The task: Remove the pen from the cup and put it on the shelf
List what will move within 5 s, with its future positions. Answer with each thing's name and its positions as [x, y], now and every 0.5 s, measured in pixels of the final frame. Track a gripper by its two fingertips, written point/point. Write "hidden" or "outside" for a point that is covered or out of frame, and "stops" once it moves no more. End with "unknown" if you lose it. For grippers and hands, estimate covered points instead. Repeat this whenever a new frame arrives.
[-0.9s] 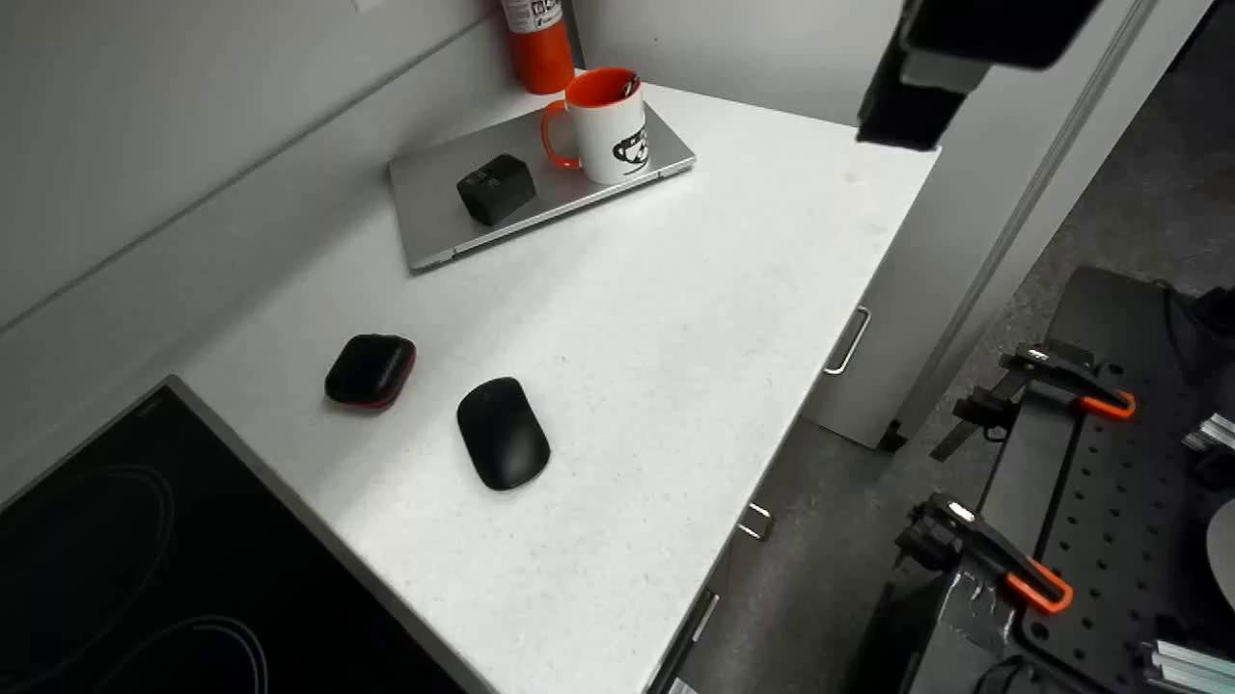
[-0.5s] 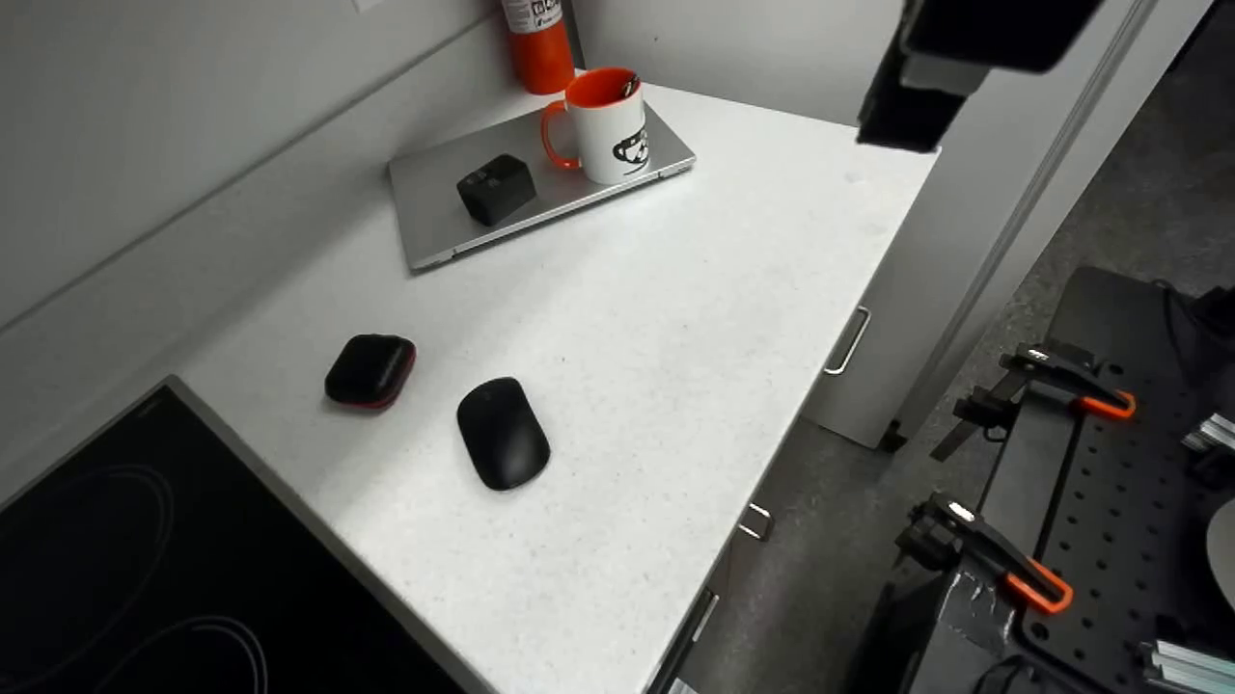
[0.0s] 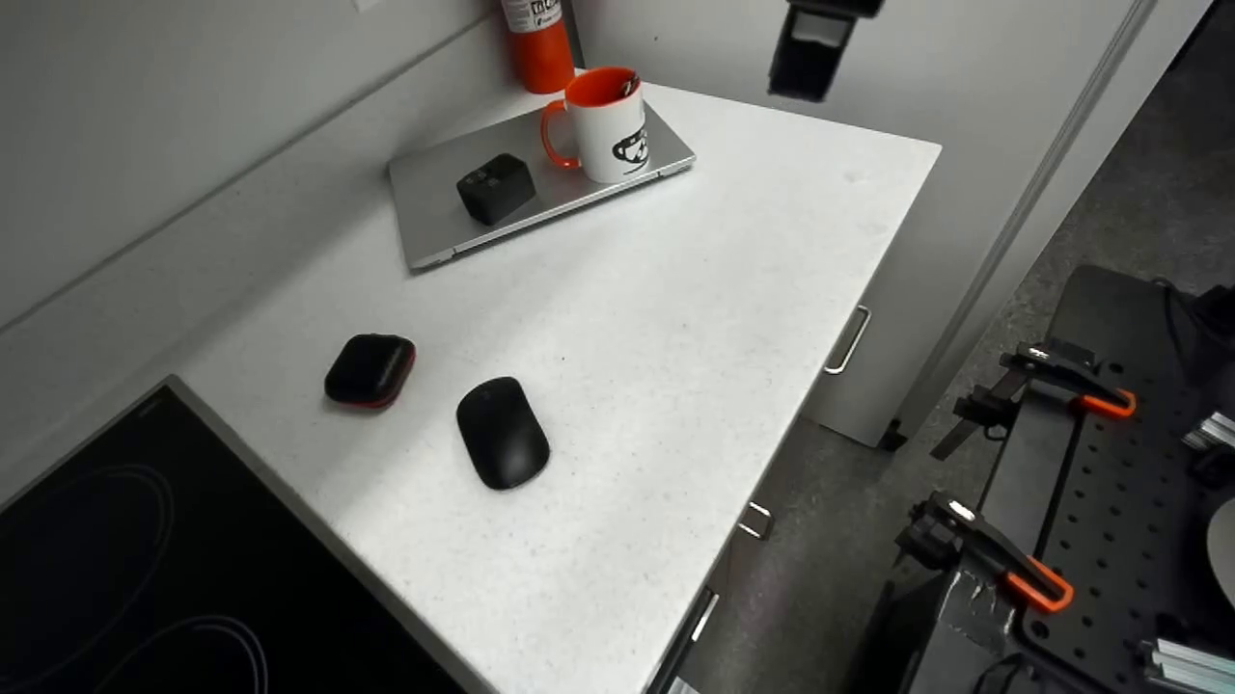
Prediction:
black pen: [619, 121] [619, 121] [619, 121] [619, 121] [619, 121] [619, 121] [619, 121] [619, 121] [619, 104] [634, 44] [687, 24]
gripper: outside/[796, 87] [780, 31]/[740, 108] [770, 33]/[725, 108] [715, 49]/[654, 101] [697, 58]/[634, 104] [689, 64]/[625, 106] [671, 65]/[606, 101] [639, 90]/[609, 103] [628, 89]/[616, 95] outside outside

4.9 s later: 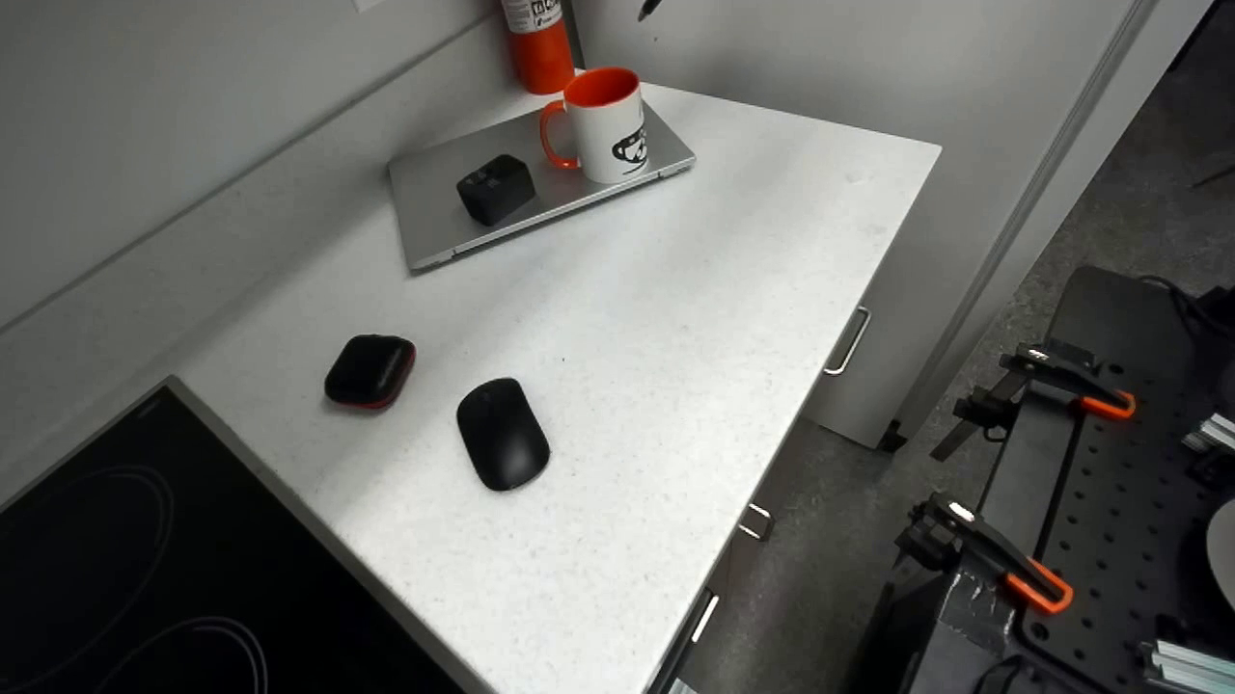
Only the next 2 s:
black pen: [668, 0] [742, 90] [737, 130] [727, 166] [720, 193]
gripper: outside [776, 56]/[766, 66] [771, 113]/[763, 125] [748, 107]/[729, 143] [750, 83]/[713, 147]

